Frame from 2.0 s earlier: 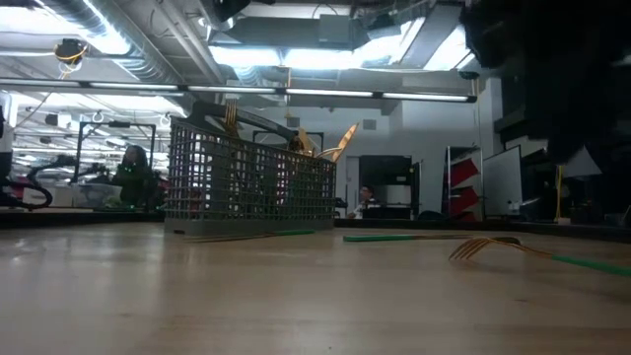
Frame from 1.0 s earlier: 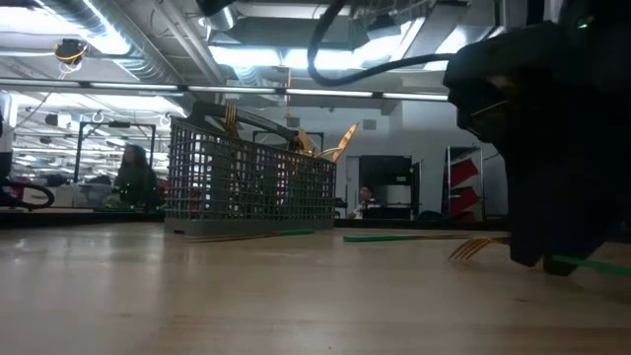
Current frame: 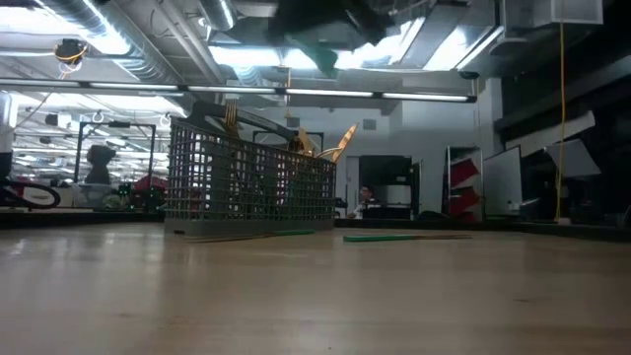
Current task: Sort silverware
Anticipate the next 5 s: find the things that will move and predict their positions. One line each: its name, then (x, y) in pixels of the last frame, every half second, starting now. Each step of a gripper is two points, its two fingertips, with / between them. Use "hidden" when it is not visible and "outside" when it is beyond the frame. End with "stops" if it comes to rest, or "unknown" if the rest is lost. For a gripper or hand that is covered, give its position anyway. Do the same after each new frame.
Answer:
gold fork with green handle: (294, 38) (274, 63) (254, 87) (235, 111) (238, 142) (240, 157) stops
robot's left gripper: outside (169, 9)/(169, 7) (175, 11)/(176, 10) (175, 13)/(175, 11) (175, 13)/(175, 11) (175, 12)/(176, 11) (199, 6)/(199, 3) (263, 54)/(264, 52) (339, 79)/(341, 77) (339, 91)/(341, 89) (339, 91)/(341, 89)
robot's right gripper: (269, 42)/(270, 43) (247, 22)/(247, 22) (222, 71)/(222, 71) (224, 102)/(224, 103) (224, 104)/(228, 106) (245, 87)/(250, 91) (322, 71)/(323, 76) (430, 126)/(427, 130) (433, 182)/(426, 183) (409, 222)/(402, 220) (408, 237)/(401, 233)

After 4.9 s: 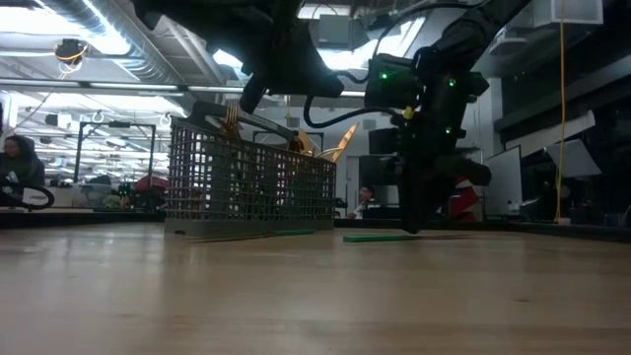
gold knife with green handle: (407, 238) (407, 238) (414, 239) (414, 239) (415, 239) (421, 240) (418, 241) (399, 243) (384, 245) stops
robot's left gripper: (339, 91)/(341, 89) (340, 90)/(341, 88) (337, 66)/(339, 64) (337, 66)/(339, 64) (337, 64)/(338, 62) (323, 11)/(324, 9) (305, 32)/(306, 30) (303, 40)/(304, 37) (307, 81)/(309, 78) (309, 77)/(310, 75) (319, 30)/(320, 27)
robot's right gripper: (408, 233)/(401, 230) (413, 250)/(406, 246) (415, 253)/(414, 252) (416, 254)/(411, 252) (415, 254)/(413, 253) (416, 252)/(415, 252) (390, 221)/(388, 223) (385, 214)/(383, 216) (388, 222)/(381, 225) (390, 234)/(382, 235) (396, 256)/(388, 254)

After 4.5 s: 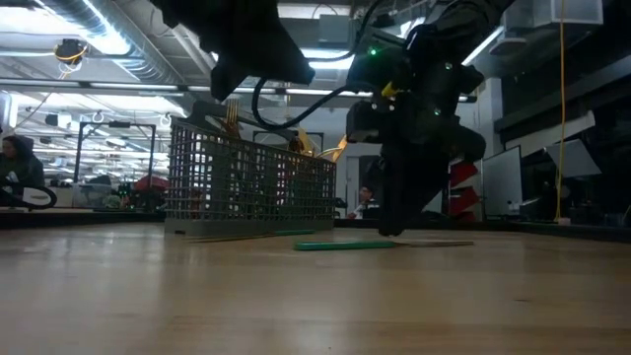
gold knife with green handle: (384, 245) (383, 245) (382, 245) (383, 244) (386, 244) (380, 242) (370, 237) (365, 232) stops
robot's left gripper: (309, 77)/(310, 75) (319, 30)/(320, 27) (315, 41)/(316, 39) (315, 42)/(316, 39) (315, 42)/(315, 40) (307, 112)/(307, 110) (334, 195)/(335, 195) (339, 203)/(345, 200) (339, 204)/(344, 203) (336, 221)/(340, 221) (334, 222)/(338, 224)
robot's right gripper: (390, 234)/(382, 235) (396, 256)/(388, 254) (394, 257)/(385, 255) (385, 255)/(382, 254) (381, 253)/(379, 253) (369, 244)/(368, 245) (362, 236)/(361, 238) (357, 231)/(356, 233) stops

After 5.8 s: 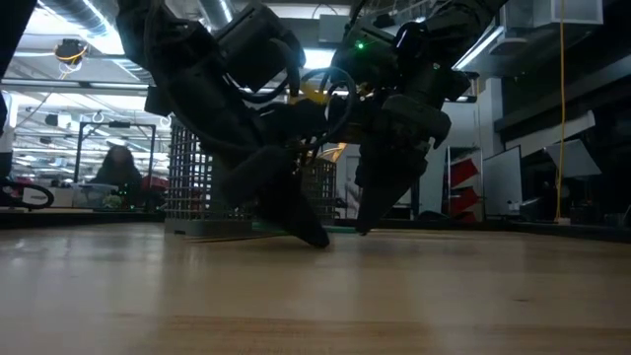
gold knife with green handle: (364, 231) (364, 230) (363, 229) (363, 227) (375, 206) (388, 158) (382, 96) (375, 43) (375, 31) stops
robot's left gripper: (322, 240)/(323, 245) (324, 251)/(324, 252) (326, 247)/(327, 248) (327, 245)/(329, 245) (341, 232)/(344, 231) (380, 170)/(383, 167) (383, 107)/(385, 103) (378, 43)/(379, 37) stops
robot's right gripper: (358, 230)/(357, 232) (358, 229)/(357, 231) (363, 231)/(362, 236) (391, 212)/(390, 216) (406, 164)/(408, 168) (415, 107)/(416, 110) (422, 67)/(423, 70) (401, 26)/(398, 34) (388, 20)/(382, 30) outside/(377, 2) (378, 2)/(377, 3)

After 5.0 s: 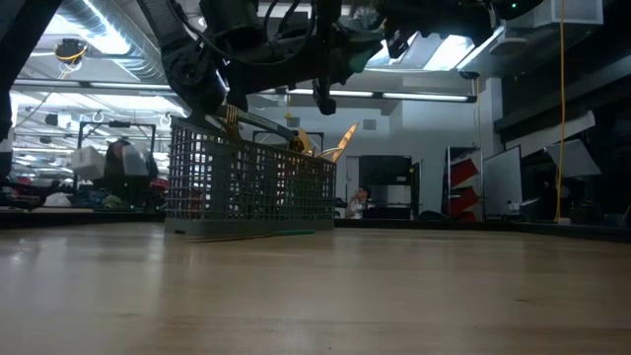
gold fork with green handle: (241, 158) (241, 158) (241, 158) (238, 159) (235, 159) (233, 159) (230, 159) (227, 159) (223, 159) hidden hidden
gold knife with green handle: (376, 31) (375, 36) (375, 41) (381, 65) (367, 80) (349, 113) (339, 131) (331, 145) (323, 158) stops
gray plastic cutlery basket: (250, 177) (250, 177) (250, 177) (250, 177) (250, 177) (249, 177) (247, 177) (244, 177) (241, 177) stops
robot's left gripper: (380, 43)/(380, 39) (379, 44)/(380, 39) (373, 54)/(376, 32) (361, 69)/(364, 48) (347, 51)/(347, 31) outside outside outside (329, 7)/outside (263, 56)/(267, 19) (251, 191)/(268, 184)
robot's right gripper: (378, 2)/(377, 3) (374, 8)/(373, 9) (365, 27)/(365, 27) (372, 49)/(372, 49) (367, 57)/(367, 57) (344, 97)/(344, 97) (321, 117)/(321, 117) (314, 112)/(316, 115) (341, 47)/(343, 53) (363, 41)/(363, 48) (366, 32)/(364, 41)

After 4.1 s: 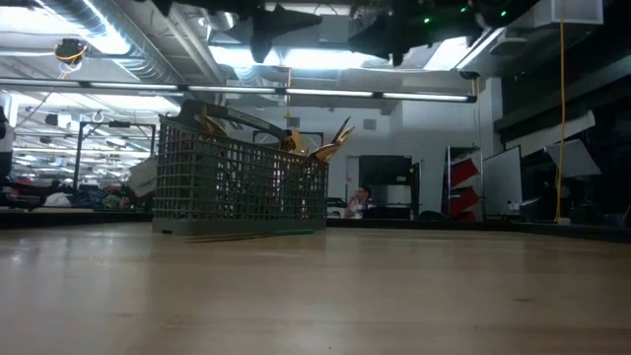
gold knife with green handle: (252, 236) (252, 236) (252, 236) (252, 236) (252, 236) (254, 236) (261, 237) (270, 240) (279, 241) (284, 242) (285, 243)
robot's left gripper: (322, 17)/outside (238, 88)/(246, 55) (255, 205)/(274, 201) (270, 210)/(284, 210) (269, 230)/(285, 229) (268, 243)/(281, 243) (273, 250)/(276, 250) (288, 246)/(290, 246) (298, 242)/(301, 241) (307, 238)/(310, 237) (315, 228)/(326, 224)
robot's right gripper: (348, 43)/(350, 49) (364, 38)/(363, 46) (366, 32)/(364, 41) (366, 33)/(364, 42) (367, 35)/(365, 44) (368, 37)/(365, 46) (383, 64)/(380, 74) (382, 106)/(378, 116) (377, 161)/(371, 167) (369, 182)/(362, 186) (370, 182)/(362, 187)

